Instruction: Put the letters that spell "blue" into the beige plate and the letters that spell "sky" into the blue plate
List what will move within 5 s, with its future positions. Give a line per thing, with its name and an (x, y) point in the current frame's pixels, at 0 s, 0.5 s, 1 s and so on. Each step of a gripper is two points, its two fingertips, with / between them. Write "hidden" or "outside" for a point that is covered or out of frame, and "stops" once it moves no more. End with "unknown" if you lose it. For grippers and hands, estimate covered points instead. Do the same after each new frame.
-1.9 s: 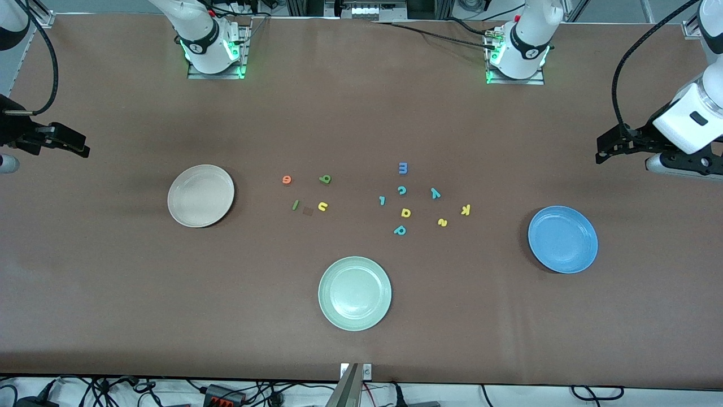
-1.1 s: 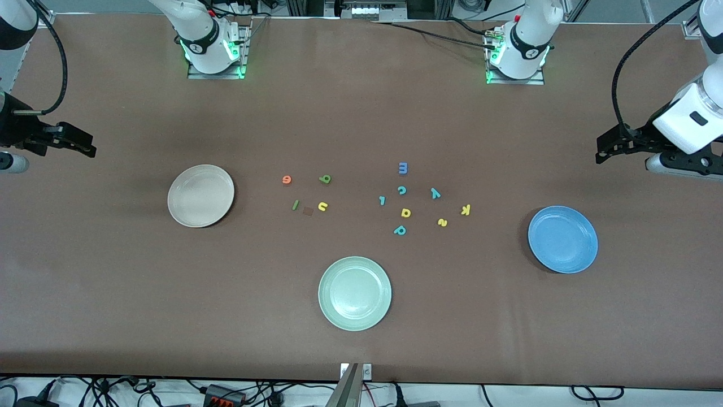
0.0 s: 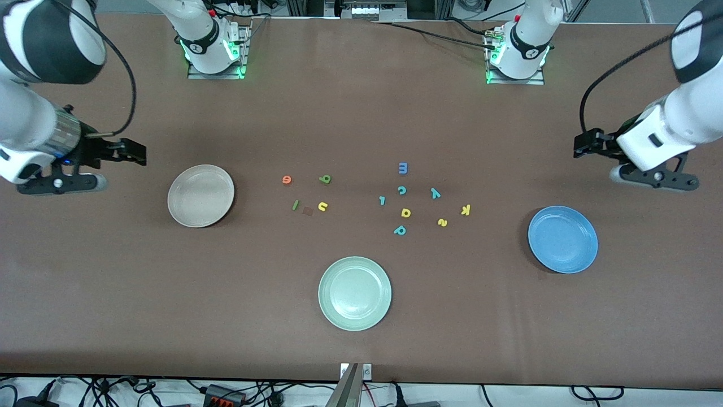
yellow letter k: (465, 209) (465, 209) (465, 209) hidden hidden hidden hidden hidden hidden hidden (547, 228)
robot's left gripper: (577, 154)/(618, 161) (549, 185)/(585, 192) (482, 204)/(514, 210) (460, 204)/(489, 209) (456, 209)/(476, 212) (463, 211)/(470, 212) (485, 213)/(493, 214) (552, 224)/(560, 225) (543, 226)/(557, 229) (512, 220)/(544, 230) (453, 215)/(483, 223)
robot's right gripper: (101, 165)/(143, 162) (169, 182)/(206, 175) (235, 190)/(266, 185) (260, 183)/(289, 182) (272, 182)/(295, 184) (279, 181)/(295, 183) (279, 180)/(294, 182) (283, 179)/(291, 181) (253, 185)/(262, 187) (198, 197)/(206, 198) (191, 198)/(202, 199)

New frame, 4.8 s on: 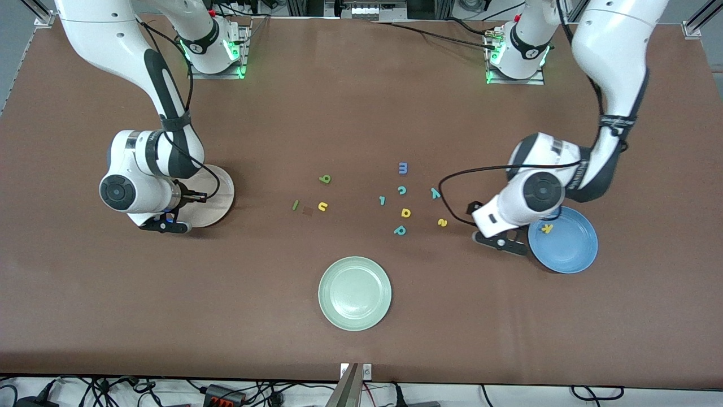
yellow letter s: (443, 223) hidden hidden hidden hidden hidden hidden hidden (569, 239) stops
robot's left gripper: (474, 215)/(504, 224) (437, 218)/(465, 226) (440, 220)/(457, 225) (444, 222)/(452, 224) (468, 222)/(477, 225) (542, 228)/(551, 231) (567, 230)/(577, 232) (534, 220)/(563, 229) (459, 199)/(489, 201) (427, 194)/(456, 193) (431, 196)/(449, 195)
robot's right gripper: (191, 197)/(200, 197) (182, 211)/(209, 212) (232, 214)/(262, 220) (266, 217)/(288, 225) (283, 210)/(301, 218) (288, 208)/(300, 213) (291, 206)/(302, 210) (295, 208)/(298, 209) (254, 208)/(257, 209) (212, 197)/(214, 197) (211, 189)/(215, 190)

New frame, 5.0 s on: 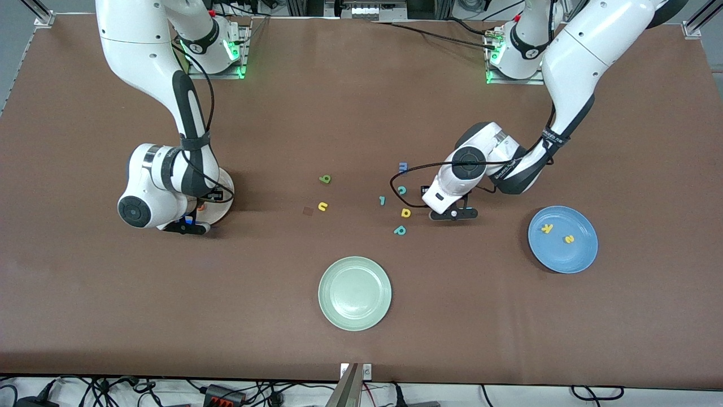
robot's left gripper: (431, 196)/(448, 195) (434, 197)/(442, 196) (434, 197)/(441, 196) (454, 201)/(462, 201) (515, 218)/(524, 220) (557, 240)/(565, 244) (553, 246)/(569, 253) (558, 242)/(591, 257) (579, 214)/(618, 231) (607, 205)/(654, 216) (603, 206)/(650, 207)
robot's right gripper: (209, 189)/(216, 190) (221, 201)/(249, 204) (276, 207)/(306, 205) (298, 212)/(324, 198) (308, 216)/(331, 197) (313, 215)/(326, 202) (314, 214)/(326, 202) (318, 212)/(327, 204) (319, 211)/(325, 206) (304, 220)/(310, 214) (255, 224)/(262, 220)

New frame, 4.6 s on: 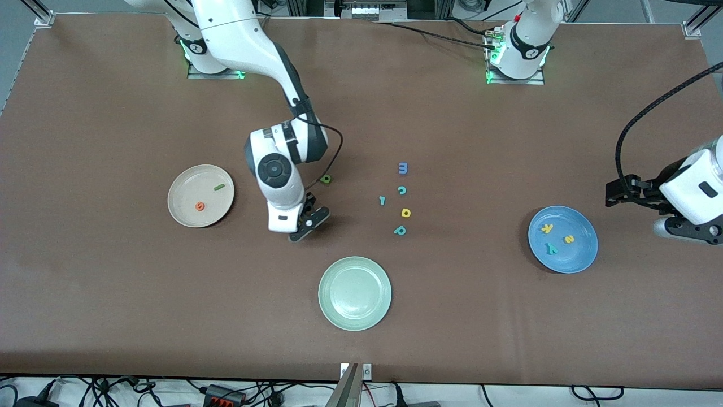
robot's left gripper: (608, 202)/(657, 209) (604, 200)/(651, 200) (610, 175)/(656, 176) (608, 166)/(654, 168) stops
robot's right gripper: (294, 223)/(301, 218) (242, 221)/(250, 217) (203, 208)/(212, 205) (193, 197)/(205, 195) (188, 202)/(215, 196) (254, 197)/(284, 192) (291, 187)/(319, 180) (311, 185)/(335, 169) (317, 188)/(334, 172) (317, 187)/(329, 173) (317, 187)/(327, 174)

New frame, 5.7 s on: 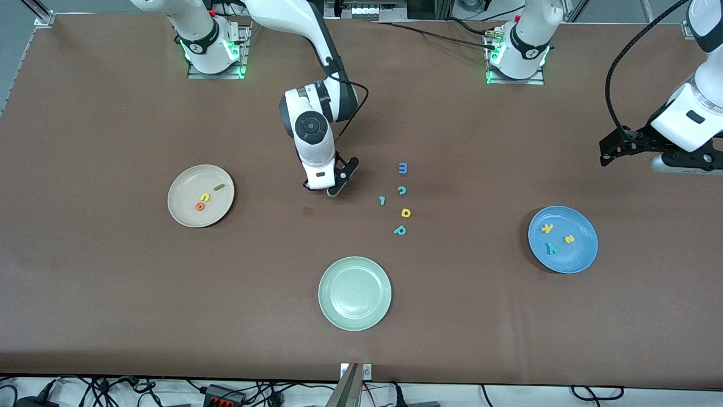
robot's right gripper: (319, 186)/(328, 174) (320, 185)/(326, 176) (321, 184)/(326, 177) (322, 185)/(327, 179) (283, 198)/(289, 192) (228, 199)/(236, 195) (189, 193)/(197, 189) (179, 193)/(197, 182) (160, 207)/(188, 191) (160, 225)/(190, 208) (169, 222)/(202, 217)

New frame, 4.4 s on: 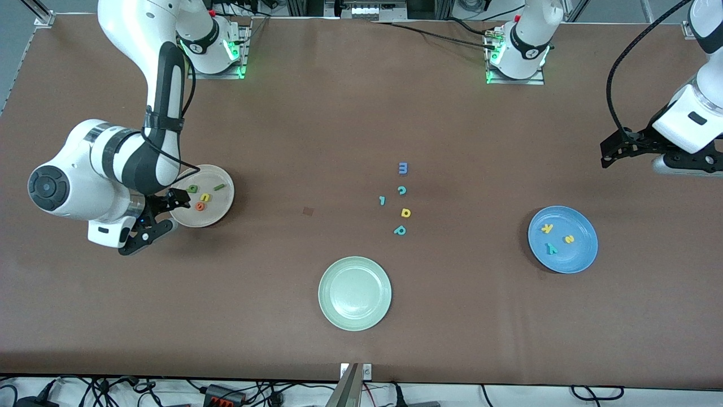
robot's right gripper: (157, 222)/(187, 205) (172, 223)/(204, 217) (152, 214)/(189, 215) (60, 192)/(100, 200) (17, 170)/(60, 176) (24, 159)/(67, 165) (28, 142)/(73, 148) (29, 143)/(74, 148) (34, 146)/(80, 150) stops

